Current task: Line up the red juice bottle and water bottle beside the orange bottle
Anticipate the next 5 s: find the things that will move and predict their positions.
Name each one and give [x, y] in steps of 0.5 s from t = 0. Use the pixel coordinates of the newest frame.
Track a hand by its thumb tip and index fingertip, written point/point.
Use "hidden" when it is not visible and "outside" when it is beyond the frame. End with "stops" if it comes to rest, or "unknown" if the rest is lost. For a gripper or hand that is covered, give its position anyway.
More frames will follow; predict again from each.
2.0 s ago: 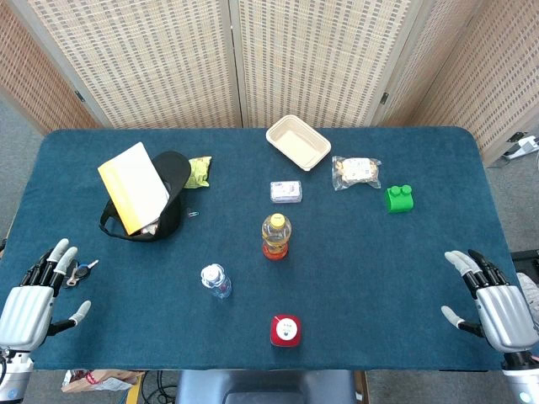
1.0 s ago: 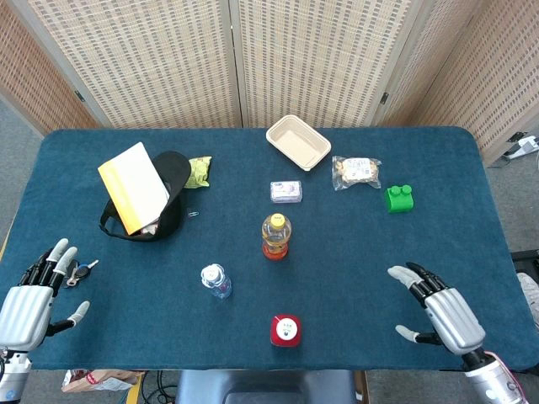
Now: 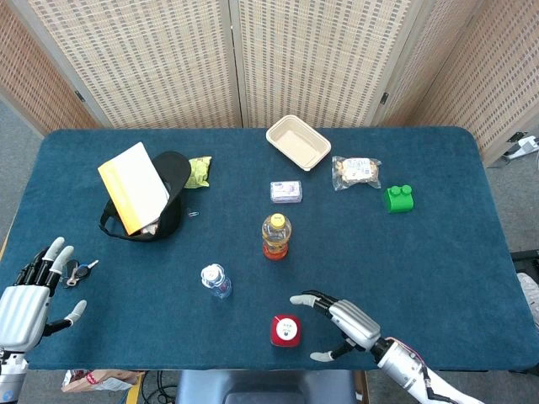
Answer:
red juice bottle: [286, 331] [286, 331] [286, 332] [287, 323] [337, 290] [344, 252] [328, 233] [321, 230] stops
left robot hand: [84, 301]/[72, 247] [82, 301]/[69, 247] [78, 303]/[65, 248] [79, 302]/[66, 247] [83, 301]/[72, 247] [83, 301]/[70, 247] [85, 301]/[73, 246] [88, 300]/[77, 245] [88, 300]/[77, 245] [90, 300]/[80, 245] [99, 292]/[93, 238]
right robot hand: [312, 356]/[291, 300] [296, 355]/[275, 300] [286, 353]/[269, 306] [286, 341]/[273, 308] [332, 307]/[324, 272] [338, 267]/[334, 234] [324, 246]/[321, 214] [316, 242]/[312, 211] [318, 243]/[314, 214] [321, 250]/[323, 196] [342, 247]/[349, 186]

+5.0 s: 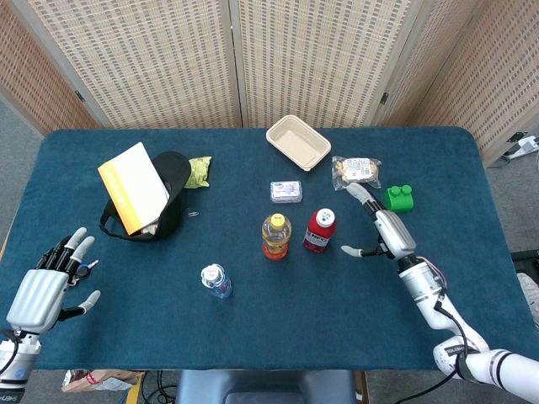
clear water bottle: [216, 281] [216, 281] [216, 281] [216, 281] [216, 281] [216, 279] [219, 266] [228, 247] [227, 247] stops
left robot hand: [99, 292]/[93, 238] [126, 290]/[127, 238] [159, 296]/[165, 244] [190, 300]/[199, 249] [209, 298]/[219, 254] [216, 293]/[225, 259] [219, 279]/[226, 249] [230, 258]/[233, 229] [229, 259]/[235, 226] [223, 257]/[228, 214] [196, 257]/[197, 207]
right robot hand: [342, 247]/[349, 186] [403, 265]/[414, 210] [426, 274]/[444, 218] [435, 279]/[455, 223] [436, 281]/[455, 224] [436, 282]/[456, 225] [435, 282]/[455, 225] [438, 281]/[460, 224] [441, 283]/[464, 226] [442, 284]/[465, 226] [444, 288]/[461, 230]

